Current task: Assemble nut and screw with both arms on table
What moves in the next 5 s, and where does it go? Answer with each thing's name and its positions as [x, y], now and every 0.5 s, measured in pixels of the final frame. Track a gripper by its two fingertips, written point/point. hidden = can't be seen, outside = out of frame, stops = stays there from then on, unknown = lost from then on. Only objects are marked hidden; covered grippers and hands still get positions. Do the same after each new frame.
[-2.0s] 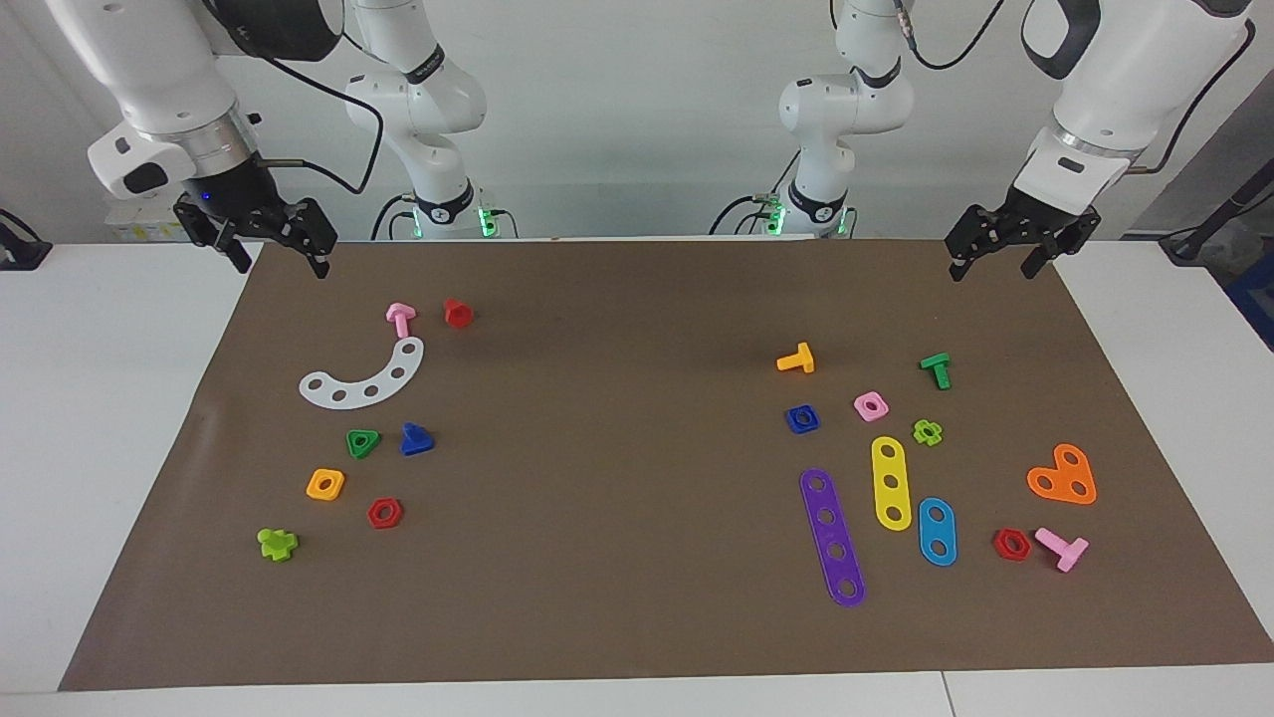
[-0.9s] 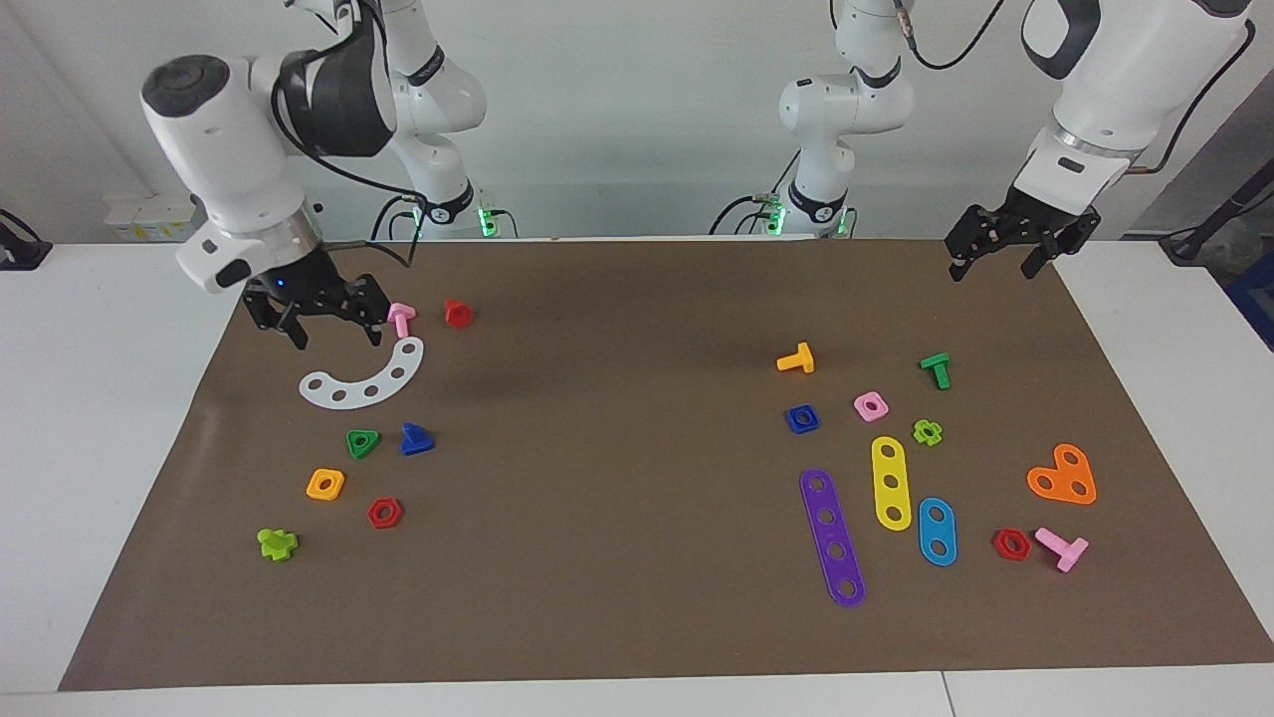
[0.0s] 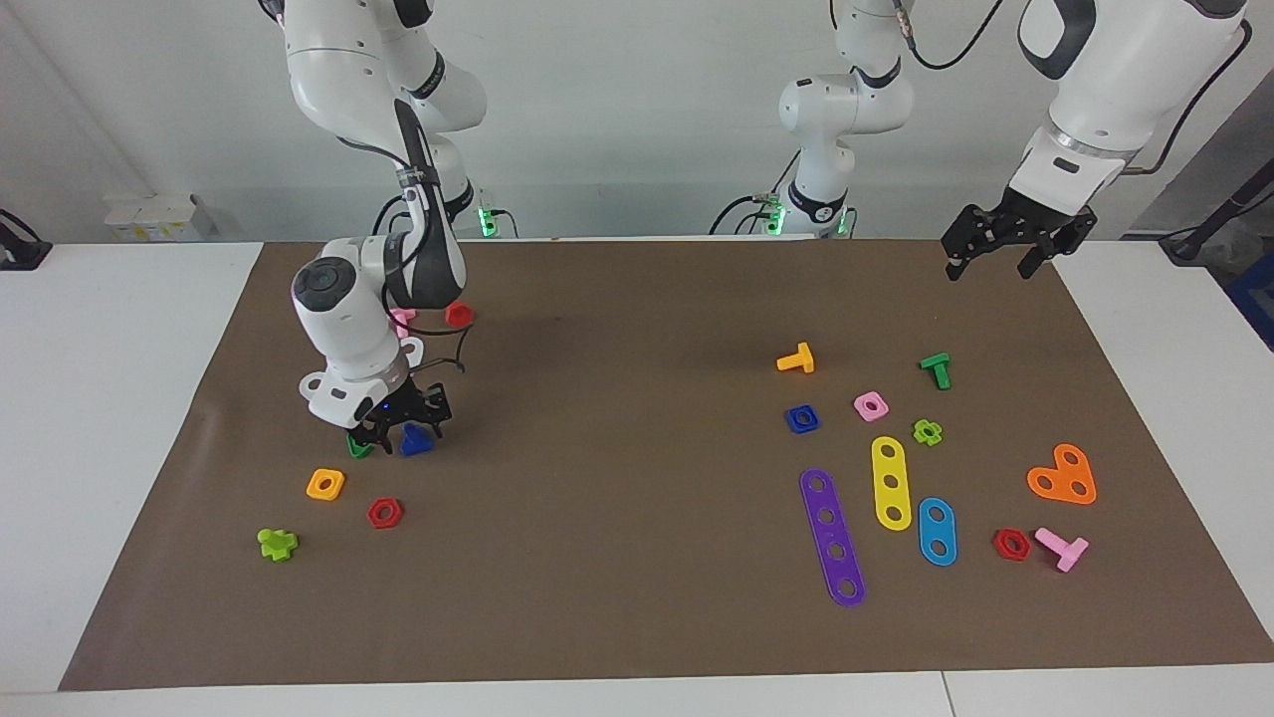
blue triangular-head screw: [416, 440] [416, 440] [421, 439] [511, 426] [617, 417] [679, 432] [685, 445] stops
blue square nut: [802, 418] [802, 418] [802, 418] [802, 418] [802, 418] [802, 418] [802, 418] [802, 418] [802, 418] [801, 427] [749, 430]
robot's left gripper: [956, 274]/[1023, 271] [969, 274]/[1035, 270] [970, 275]/[1035, 270] [949, 291]/[1011, 288] [860, 379]/[913, 378] [815, 415]/[861, 409] [793, 431]/[834, 424] [790, 426]/[826, 420] [793, 423]/[817, 419] [794, 432]/[819, 428] [734, 433]/[761, 430]
robot's right gripper: [390, 450]/[437, 435] [404, 446]/[421, 440] [407, 444]/[418, 441] [427, 433]/[441, 431] [615, 416]/[627, 416] [680, 434]/[691, 434] [673, 434]/[699, 435] [578, 427]/[639, 433] [407, 376]/[475, 382] [257, 292]/[328, 298] [258, 274]/[329, 280]

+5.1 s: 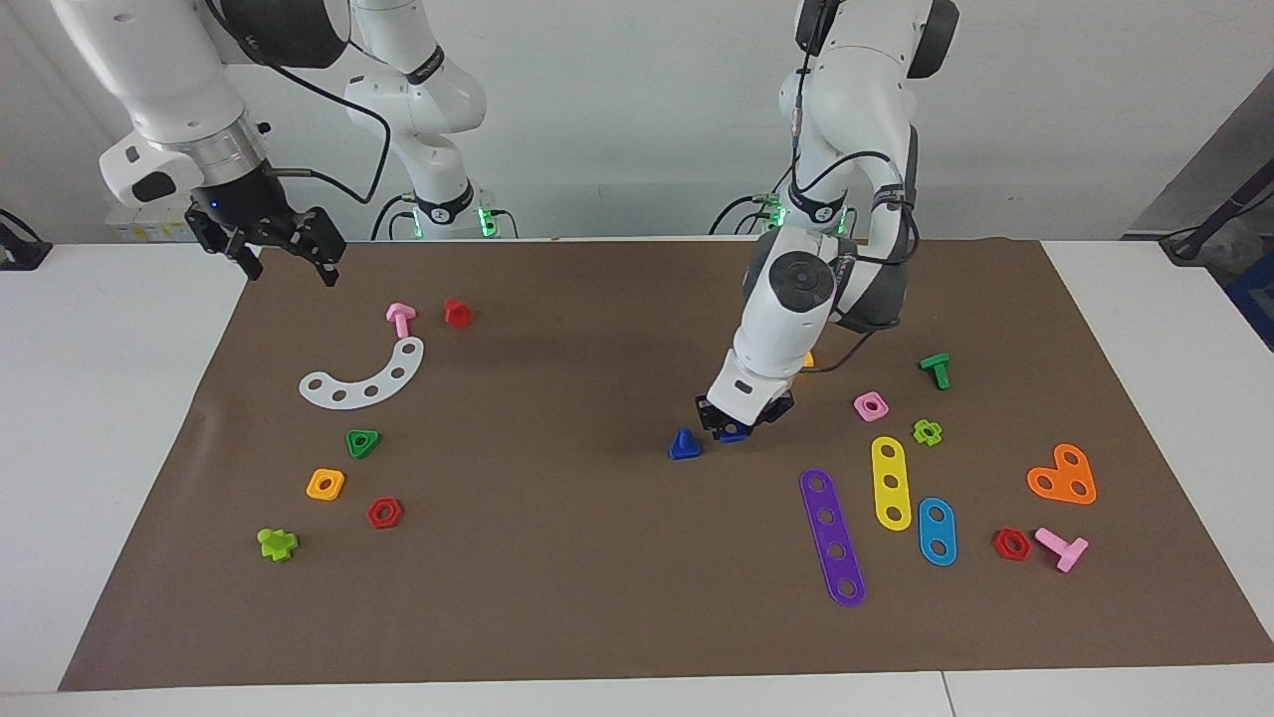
blue square nut: [731, 430] [710, 427] [690, 424] [683, 428] [683, 430] [683, 431] stops
robot's left gripper: [716, 433]/[742, 429] [691, 429]/[717, 425] [680, 428]/[706, 424] [672, 429]/[698, 426] [671, 430]/[698, 427] [672, 430]/[698, 426] [670, 431]/[697, 426] [674, 435]/[700, 430] [675, 438]/[701, 433] [675, 447]/[700, 441] [668, 448]/[709, 439]

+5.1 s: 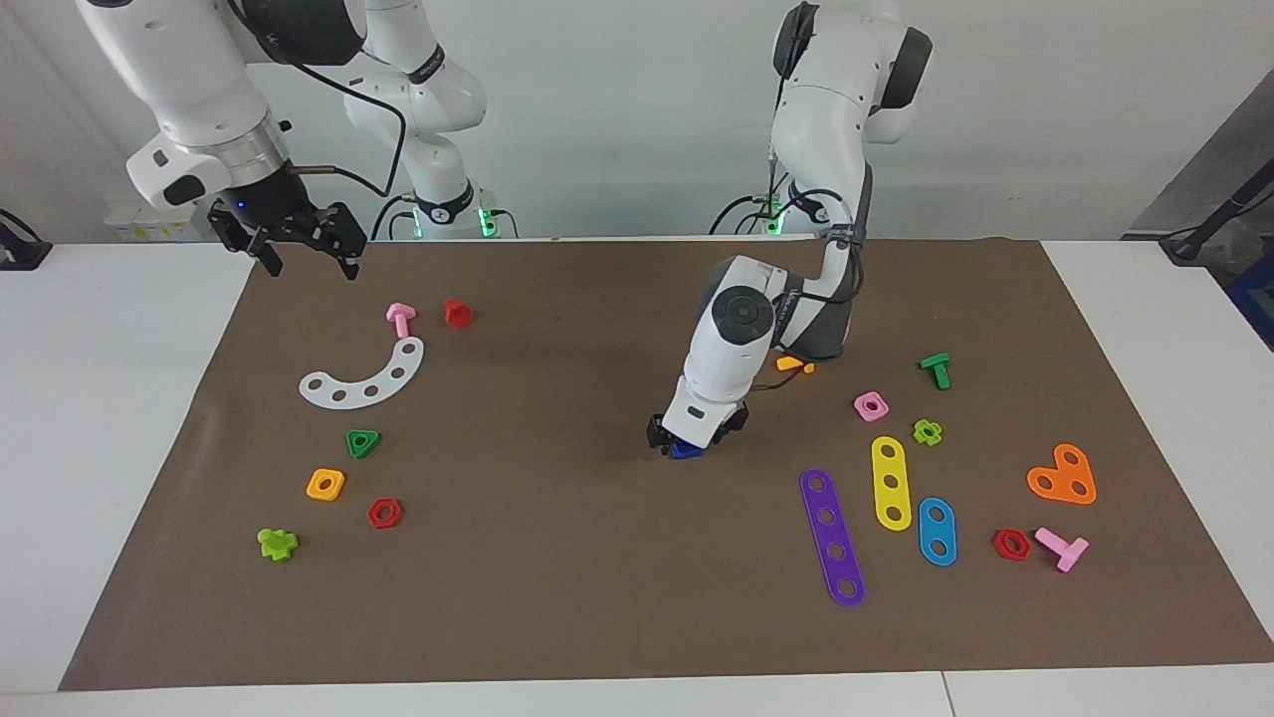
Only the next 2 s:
robot's left gripper: [666, 448]/[712, 438] [720, 455]/[773, 440] [907, 402]/[967, 396] [956, 327]/[1018, 324] [931, 284]/[997, 278]

